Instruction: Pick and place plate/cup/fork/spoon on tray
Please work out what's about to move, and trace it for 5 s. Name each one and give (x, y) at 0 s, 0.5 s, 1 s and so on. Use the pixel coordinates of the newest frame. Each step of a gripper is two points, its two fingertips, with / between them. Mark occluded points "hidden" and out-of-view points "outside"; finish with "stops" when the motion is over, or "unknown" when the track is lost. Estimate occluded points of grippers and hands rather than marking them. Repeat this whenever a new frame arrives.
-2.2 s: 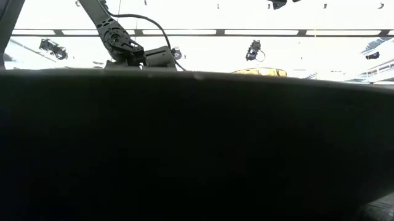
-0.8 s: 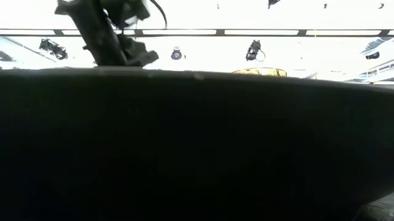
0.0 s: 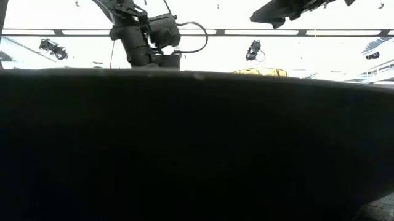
robot's left gripper: (163, 112)/(163, 112) (162, 131)/(158, 131) (159, 135)/(151, 136) (157, 142)/(148, 144) (152, 144)/(147, 145) (148, 144)/(146, 144) (159, 113)/(159, 113) (131, 88)/(135, 87) (58, 81)/(65, 80) (2, 119)/(13, 119) outside/(7, 139)
robot's right gripper: (253, 14)/(251, 17) outside/(248, 2) outside outside outside outside outside outside outside outside outside

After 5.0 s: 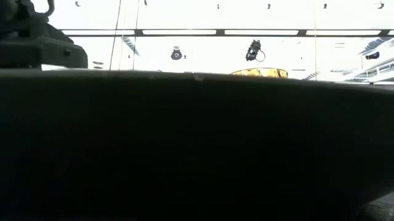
robot's left gripper: outside/(7, 139) (2, 150)/(16, 150) (2, 135)/(21, 136) (80, 109)/(91, 108) (108, 124)/(117, 126) (90, 135)/(97, 139) (92, 134)/(99, 138) (110, 137)/(117, 139) (103, 138)/(109, 140) (108, 113)/(111, 116) (124, 68)/(126, 69)

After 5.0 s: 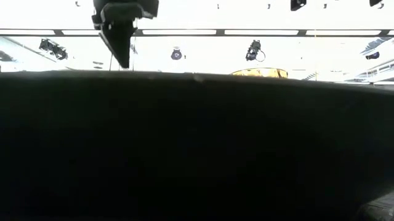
robot's left gripper: (124, 68)/(126, 69) (151, 57)/(151, 57) (155, 44)/(155, 44) (147, 31)/(147, 31) (144, 19)/(144, 18) (144, 19)/(144, 17) (130, 51)/(130, 50) (101, 65)/(100, 64) (97, 73)/(95, 72) stops
robot's right gripper: outside outside (310, 15)/(305, 21) (309, 21)/(304, 27) stops

